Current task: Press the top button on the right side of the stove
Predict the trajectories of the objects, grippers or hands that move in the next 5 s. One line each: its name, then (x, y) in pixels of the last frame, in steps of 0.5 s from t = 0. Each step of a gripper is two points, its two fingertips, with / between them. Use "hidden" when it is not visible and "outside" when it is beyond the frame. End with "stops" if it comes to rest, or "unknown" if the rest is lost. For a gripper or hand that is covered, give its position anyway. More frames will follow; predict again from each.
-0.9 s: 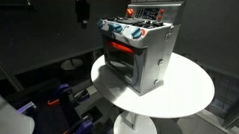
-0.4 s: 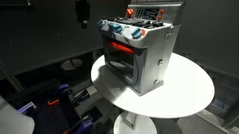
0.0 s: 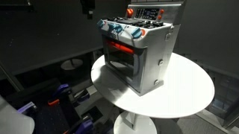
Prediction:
black robot gripper: (90, 19)/(89, 18) (106, 5)/(104, 5) outside (144, 3)/(142, 3) (152, 6)/(150, 6) (157, 12)/(155, 11) (161, 14)/(159, 13) (162, 14)/(160, 14) (163, 14)/(161, 14) (154, 11)/(152, 11) outside

